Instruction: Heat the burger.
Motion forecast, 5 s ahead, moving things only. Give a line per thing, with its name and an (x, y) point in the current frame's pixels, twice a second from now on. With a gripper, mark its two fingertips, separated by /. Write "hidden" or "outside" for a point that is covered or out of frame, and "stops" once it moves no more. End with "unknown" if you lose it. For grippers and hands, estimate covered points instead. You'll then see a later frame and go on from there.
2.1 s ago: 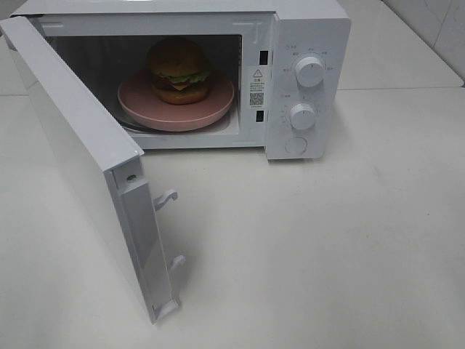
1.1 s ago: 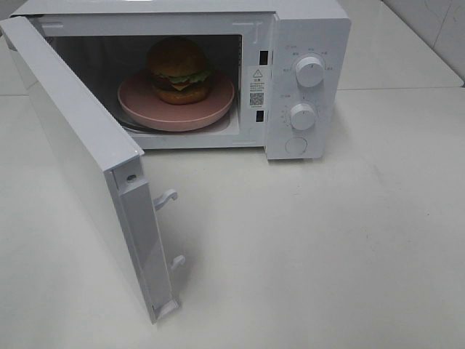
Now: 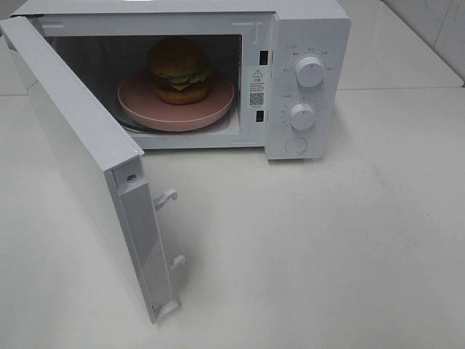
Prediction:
white microwave door: (93, 159) (93, 159) (93, 159) (93, 159) (93, 159) (93, 159) (93, 159) (93, 159) (114, 141) (148, 105) (148, 92)
left gripper: outside outside outside outside outside outside (1, 129)/(2, 135) (34, 130)/(35, 136) (67, 122)/(68, 129) (107, 112)/(108, 118) (139, 99)/(141, 105)

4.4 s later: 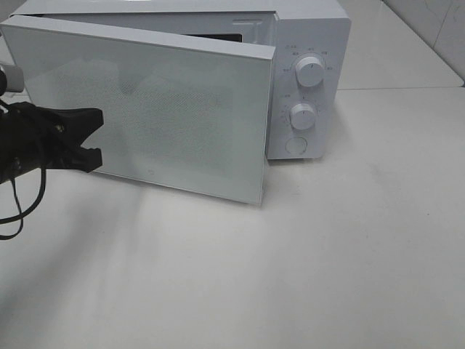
white microwave door: (147, 108) (148, 92) stops
left gripper: (100, 114)/(102, 120) (133, 102)/(134, 108) (165, 92)/(166, 98) (199, 88)/(200, 94) (229, 89)/(229, 95) (247, 118)/(245, 124) (265, 146)/(262, 152) (233, 164)/(229, 171) (125, 166)/(120, 175) outside outside

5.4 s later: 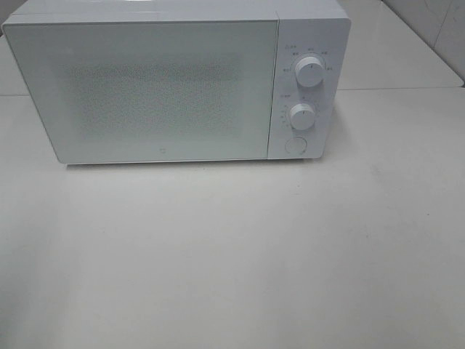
right gripper: outside outside outside outside outside outside outside outside outside (389, 57)/(459, 49) (357, 76)/(423, 75)

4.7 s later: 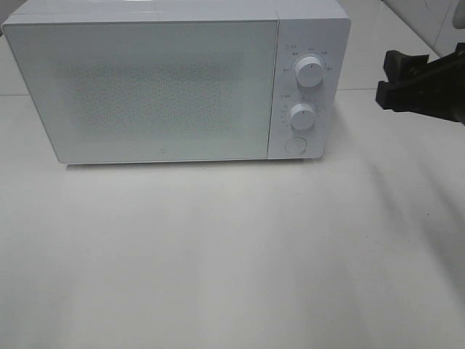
right gripper: (389, 57)/(459, 49) (336, 89)/(398, 92) (302, 108)/(357, 111) (283, 116)/(335, 116) (278, 113)/(328, 113) (276, 113)/(325, 113) (280, 114)/(324, 114) (285, 115)/(319, 115) (290, 114)/(314, 116) (295, 107)/(310, 125) (301, 105)/(302, 129)

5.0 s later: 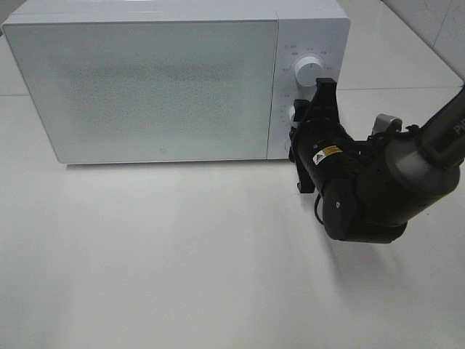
right gripper: (301, 105)/(302, 129) (302, 104)/(300, 129) (303, 104)/(299, 129) (302, 104)/(299, 129) (289, 99)/(285, 140) (271, 109)/(280, 140) (260, 130)/(278, 130) (283, 149)/(293, 139) (318, 148)/(323, 141) outside outside

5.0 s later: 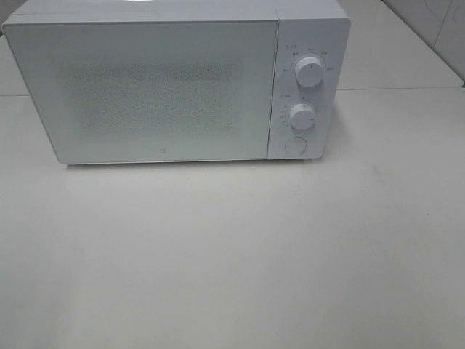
right gripper: outside outside outside outside outside outside outside (377, 86)/(383, 80) (319, 109)/(324, 103) (303, 134)/(305, 137) (303, 155)/(304, 160)

